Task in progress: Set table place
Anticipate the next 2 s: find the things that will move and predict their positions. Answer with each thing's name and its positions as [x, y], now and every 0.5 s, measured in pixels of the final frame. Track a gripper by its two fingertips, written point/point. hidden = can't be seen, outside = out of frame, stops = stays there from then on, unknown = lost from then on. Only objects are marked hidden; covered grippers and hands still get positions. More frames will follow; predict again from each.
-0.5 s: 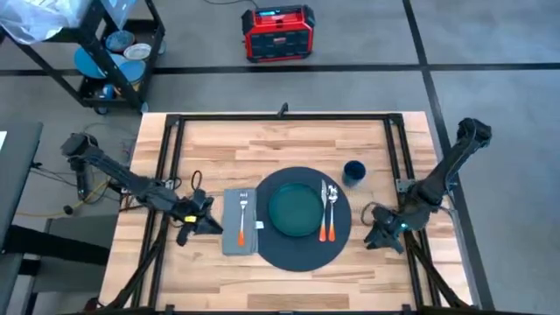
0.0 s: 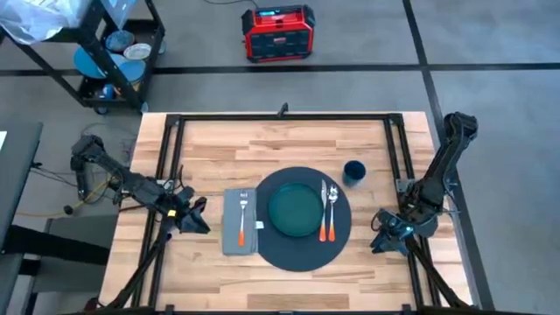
right gripper: [370, 246]/[372, 252] [371, 247]/[373, 253] [373, 248]/[375, 255] [376, 249]/[380, 254] [380, 250]/[384, 254]

